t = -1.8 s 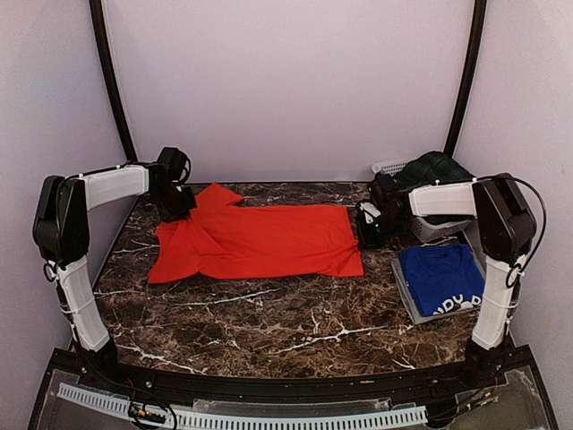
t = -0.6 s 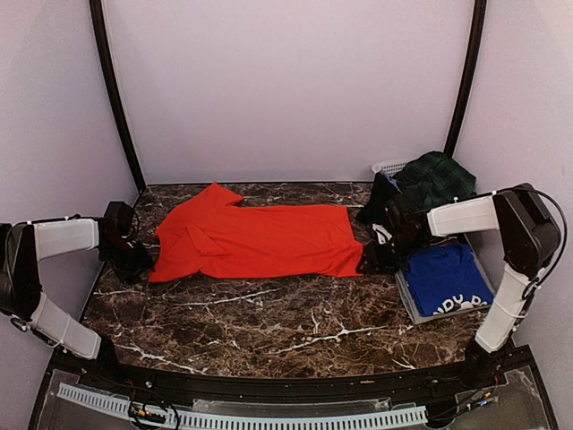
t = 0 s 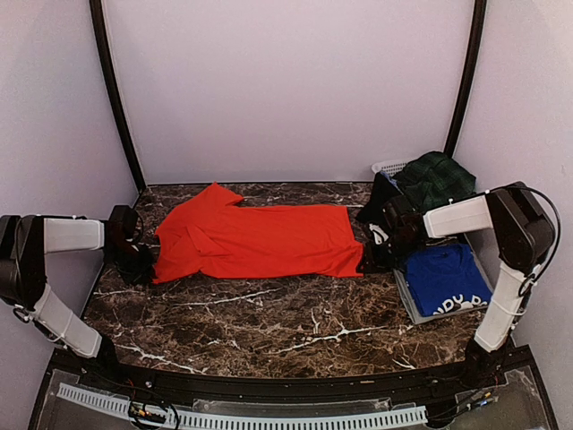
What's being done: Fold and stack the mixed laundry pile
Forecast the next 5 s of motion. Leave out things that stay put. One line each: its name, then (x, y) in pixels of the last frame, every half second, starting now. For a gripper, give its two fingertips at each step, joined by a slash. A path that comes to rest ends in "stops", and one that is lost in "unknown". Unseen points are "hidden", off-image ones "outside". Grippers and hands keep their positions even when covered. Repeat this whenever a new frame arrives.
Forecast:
robot's left gripper: (153, 279)/(156, 277) (144, 269)/(144, 269) (140, 276)/(141, 276) (136, 277)/(150, 266) (188, 264)/(198, 257) (204, 262)/(205, 262) (225, 237)/(228, 235) (211, 225)/(222, 219) (200, 251)/(212, 246) (222, 232)/(233, 226) (200, 247)/(212, 241)
robot's right gripper: (356, 270)/(360, 271) (364, 269)/(365, 269) (376, 285)/(376, 285) (369, 284)/(382, 285) (357, 264)/(367, 265) (353, 268)/(364, 269) (353, 269)/(363, 270) (348, 268)/(358, 269) (334, 264)/(343, 264) stops

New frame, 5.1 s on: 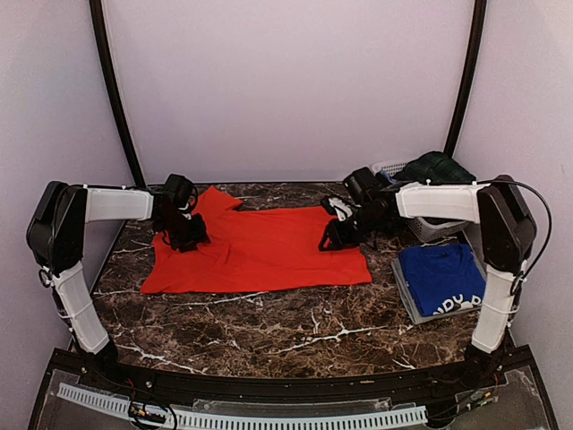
red T-shirt: (253, 247) (253, 247) (253, 247) (253, 247) (253, 247) (253, 247) (253, 247) (253, 247) (254, 251) (253, 258) (250, 270)
robot's left gripper: (196, 247)/(208, 241) (186, 227)/(195, 219) (190, 231)/(199, 224) (192, 235)/(200, 227) (200, 245)/(209, 238) (199, 244)/(204, 240) (206, 238)/(206, 238) (208, 235)/(218, 227) (188, 253)/(203, 243) (176, 287)/(188, 277) (168, 265)/(187, 251)
robot's right gripper: (320, 250)/(328, 249) (235, 233)/(243, 230) (226, 241)/(237, 239) (223, 248)/(233, 247) (227, 249)/(229, 249) (233, 254)/(234, 254) (244, 243)/(250, 242) (287, 269)/(295, 267) (304, 269)/(311, 267) (303, 284)/(310, 281) (308, 281)/(317, 279)

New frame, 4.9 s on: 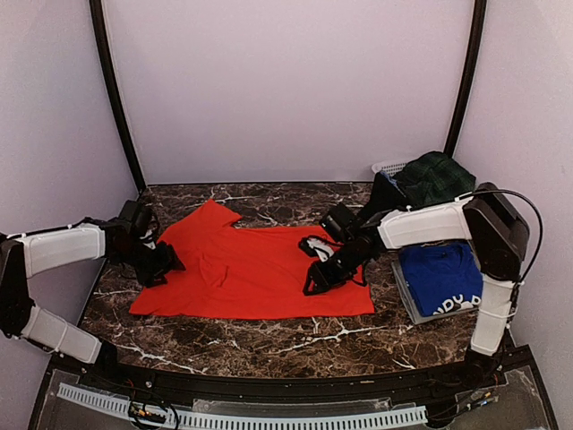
robot's left gripper: (167, 281)/(184, 268) (181, 200)/(202, 188) (175, 201)/(196, 190) (179, 206)/(193, 202) (184, 216)/(194, 215) (194, 213)/(194, 213) (191, 205)/(191, 205) (187, 202)/(197, 200) (190, 213)/(197, 212) (198, 212)/(201, 212) (199, 211)/(199, 211)
robot's right gripper: (305, 292)/(314, 289) (332, 207)/(341, 207) (345, 225)/(355, 224) (344, 230)/(354, 229) (343, 228)/(351, 227) (344, 228)/(344, 228) (343, 217)/(344, 217) stops

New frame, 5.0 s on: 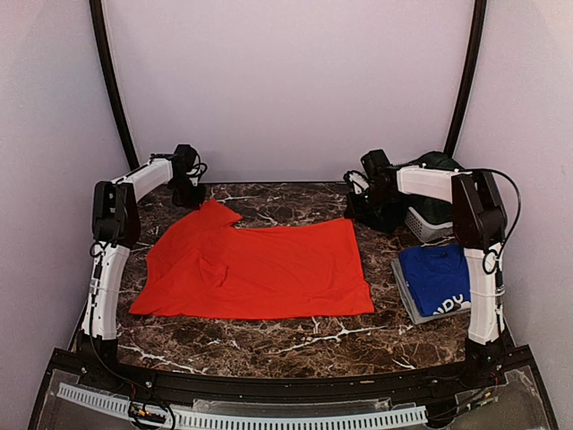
red T-shirt: (250, 269) (250, 267) (250, 273) (252, 279) stops
robot's left gripper: (198, 208)/(198, 208) (188, 197)/(188, 197) (176, 219)/(176, 219) (166, 244)/(166, 244) (157, 266)/(157, 266) (155, 269)/(155, 269) (151, 264)/(166, 262) (166, 258)/(173, 257) (161, 257)/(171, 255) (164, 260)/(169, 259) (167, 263)/(167, 263)
robot's right gripper: (345, 216)/(346, 216) (348, 213)/(348, 213) (353, 226)/(353, 226) (359, 243)/(359, 243) (363, 254)/(363, 254) (361, 264)/(361, 264) (355, 261)/(370, 260) (304, 220)/(317, 218) (264, 235)/(275, 234) (217, 246)/(227, 246) (208, 248)/(216, 250)

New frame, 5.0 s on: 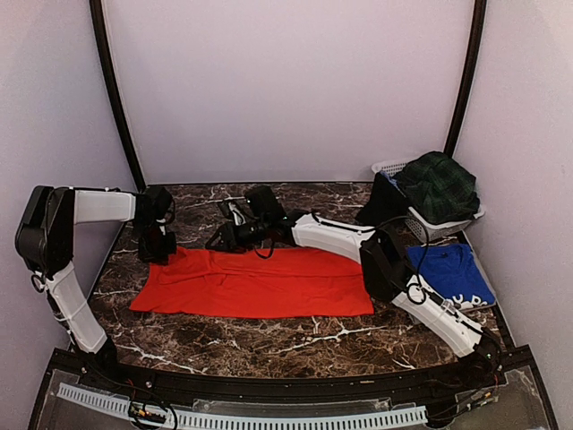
robot's left gripper: (167, 263)/(167, 263) (168, 261)/(168, 261) (164, 263)/(164, 263) (165, 262)/(165, 262) (165, 269)/(165, 269) (166, 274)/(169, 275) (175, 273)/(181, 274) (189, 279)/(192, 280) (200, 304)/(203, 305) (177, 258)/(183, 257) (179, 280)/(180, 280)
robot's right gripper: (207, 248)/(215, 250) (202, 252)/(209, 254) (202, 255)/(208, 257) (205, 261)/(205, 261) (208, 269)/(208, 269) (219, 291)/(220, 291) (222, 290)/(228, 288) (239, 262)/(245, 262) (241, 251)/(248, 252) (212, 265)/(218, 263) (218, 278)/(224, 276)

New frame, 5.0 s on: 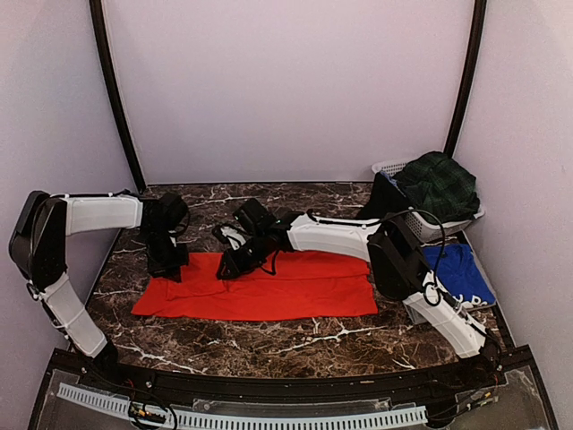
robot's left gripper: (180, 280)/(180, 280) (186, 294)/(186, 294) (175, 271)/(175, 271) (179, 275)/(181, 274) (179, 276)/(181, 275) (178, 279)/(179, 279) (179, 286)/(179, 286) (188, 304)/(188, 304) (193, 283)/(195, 282) (189, 317)/(191, 316) (181, 295)/(190, 291)
robot's right gripper: (218, 278)/(224, 277) (224, 293)/(229, 290) (226, 303)/(231, 298) (207, 279)/(216, 270) (211, 289)/(218, 284) (217, 302)/(218, 301) (216, 305)/(217, 301) (215, 297)/(222, 283) (261, 269)/(270, 262) (296, 259)/(306, 255) (300, 259)/(311, 255)

